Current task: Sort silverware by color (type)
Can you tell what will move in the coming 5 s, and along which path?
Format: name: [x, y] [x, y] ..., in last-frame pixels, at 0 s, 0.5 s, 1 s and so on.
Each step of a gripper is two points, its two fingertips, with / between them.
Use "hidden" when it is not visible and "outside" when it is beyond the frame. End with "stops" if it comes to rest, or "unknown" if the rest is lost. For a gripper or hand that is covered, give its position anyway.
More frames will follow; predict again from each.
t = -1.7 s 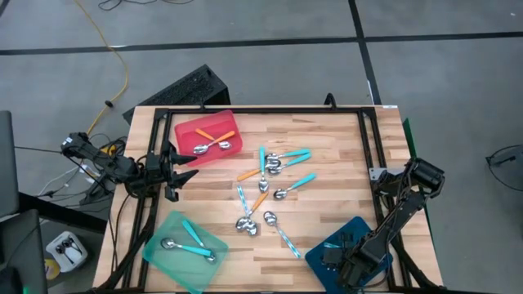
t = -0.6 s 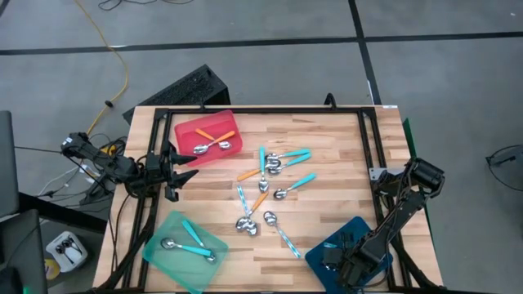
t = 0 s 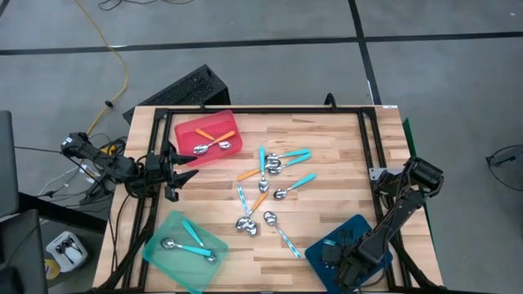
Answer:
robot's right gripper: [337, 261]/[337, 255] [333, 260]/[332, 254] [307, 238]/[305, 232] [290, 206]/[288, 200] [294, 198]/[292, 194] [290, 188]/[289, 183] [297, 191]/[294, 184] [306, 186]/[303, 177] [311, 187]/[308, 179] stops

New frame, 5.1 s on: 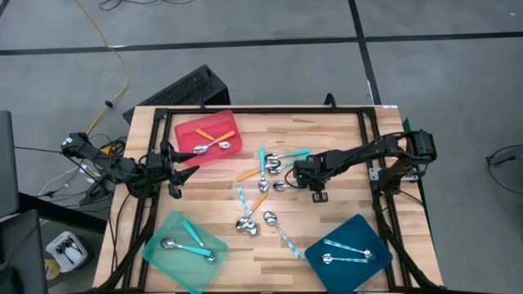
teal-handled spoon: [296, 185] [283, 181] [268, 181] [259, 186] [250, 190] [238, 197] [212, 214] [195, 231] [191, 241] [186, 242] [181, 243]
robot's right gripper: [310, 186]/[309, 181] [299, 184]/[298, 180] [280, 184]/[279, 179] [260, 188]/[260, 183] [246, 189]/[245, 183] [239, 197]/[239, 191] [213, 216]/[211, 210] [197, 234]/[194, 228] [191, 244]/[188, 238] [190, 255]/[187, 249] [182, 248]/[180, 242]

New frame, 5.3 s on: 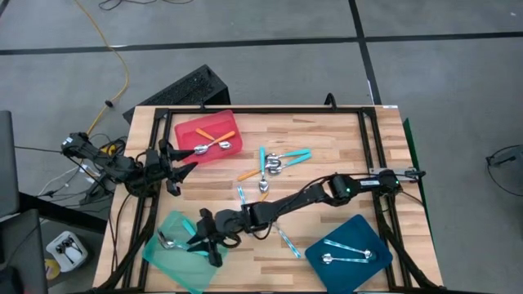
teal-handled spoon: [177, 243] [180, 226] [184, 230] [186, 230] [187, 231] [186, 235] [185, 240] [184, 243] [184, 244] stops
robot's right gripper: [186, 250]/[185, 245] [192, 240]/[193, 235] [197, 242]/[199, 238] [201, 244]/[203, 240] [201, 246]/[203, 242] [200, 247]/[201, 242] [203, 251]/[203, 247] [203, 248]/[201, 243] stops

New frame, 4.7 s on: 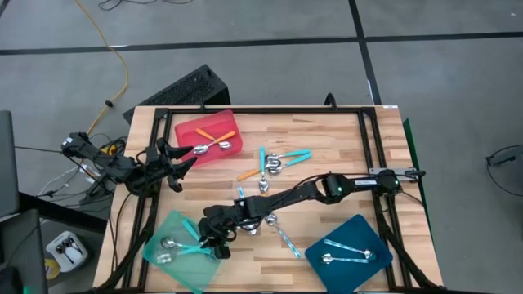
teal-handled spoon: [179, 252] [184, 245] stops
robot's right gripper: [200, 249]/[199, 243] [200, 249]/[198, 243] [196, 239]/[195, 233] [217, 198]/[219, 192] [256, 188]/[256, 182] [247, 211]/[244, 206] [251, 209]/[246, 206] [248, 203]/[245, 201] [250, 200]/[251, 196] [249, 205]/[251, 201] [252, 207]/[255, 200]

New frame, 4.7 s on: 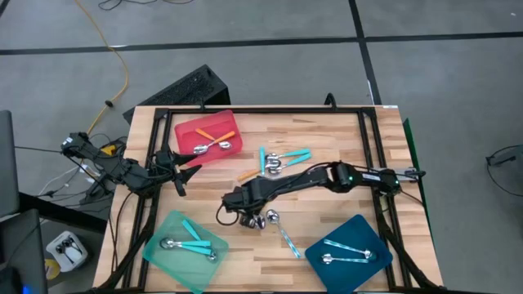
blue-and-white patterned spoon: [249, 207] [246, 205] [242, 203] [240, 202] [241, 201] [240, 201] [238, 201] [237, 201] [237, 199] [239, 195] [248, 186]
robot's right gripper: [253, 206]/[255, 202] [250, 207]/[254, 198] [240, 203]/[245, 195] [238, 203]/[243, 195] [240, 204]/[245, 197] [241, 203]/[244, 199] [242, 204]/[243, 202] [237, 203]/[237, 201] [239, 201]/[239, 199] [241, 196]/[241, 194] [249, 184]/[249, 183]

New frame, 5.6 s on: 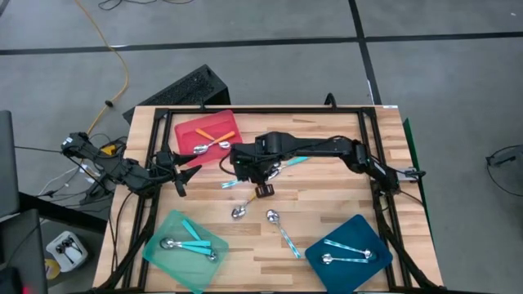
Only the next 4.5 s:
blue-and-white patterned spoon: [249, 180] [253, 182] [257, 185] [263, 199] [270, 217] [278, 234] [295, 246] [315, 253] [327, 255] [339, 256]
robot's right gripper: [252, 180]/[252, 178] [259, 191]/[258, 190] [262, 186]/[261, 185] [265, 199]/[264, 197] [272, 218]/[271, 217] [281, 236]/[281, 234] [299, 249]/[299, 247] [327, 254]/[327, 252] [341, 254]/[341, 252] [352, 256]/[353, 254]

